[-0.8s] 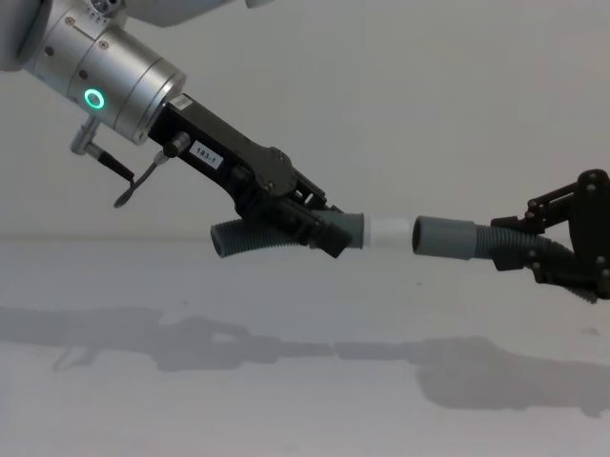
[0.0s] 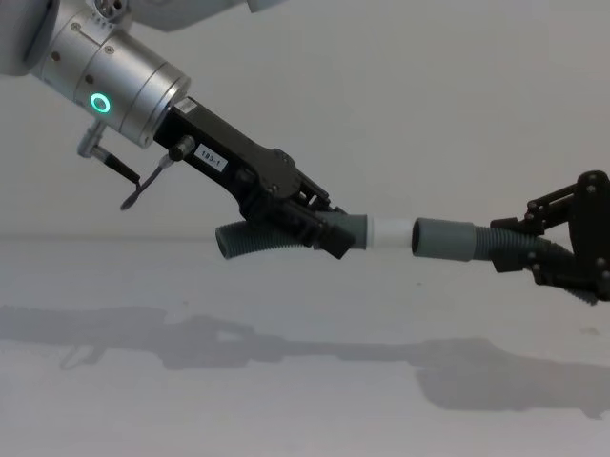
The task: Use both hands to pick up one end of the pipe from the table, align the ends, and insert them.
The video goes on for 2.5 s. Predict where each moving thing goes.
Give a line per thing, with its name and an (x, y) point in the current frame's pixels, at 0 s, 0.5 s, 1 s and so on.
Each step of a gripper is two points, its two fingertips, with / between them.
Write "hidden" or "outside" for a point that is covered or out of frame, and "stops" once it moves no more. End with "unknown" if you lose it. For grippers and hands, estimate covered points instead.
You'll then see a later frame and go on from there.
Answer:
gray hose with white connector: (314, 233) (316, 236) (321, 237) (325, 236) (328, 237) (331, 239)
left gripper: (345, 249)/(342, 217) (348, 253)/(345, 220) (351, 254)/(348, 221) (355, 253)/(351, 220) (358, 254)/(355, 221) (361, 257)/(358, 224)

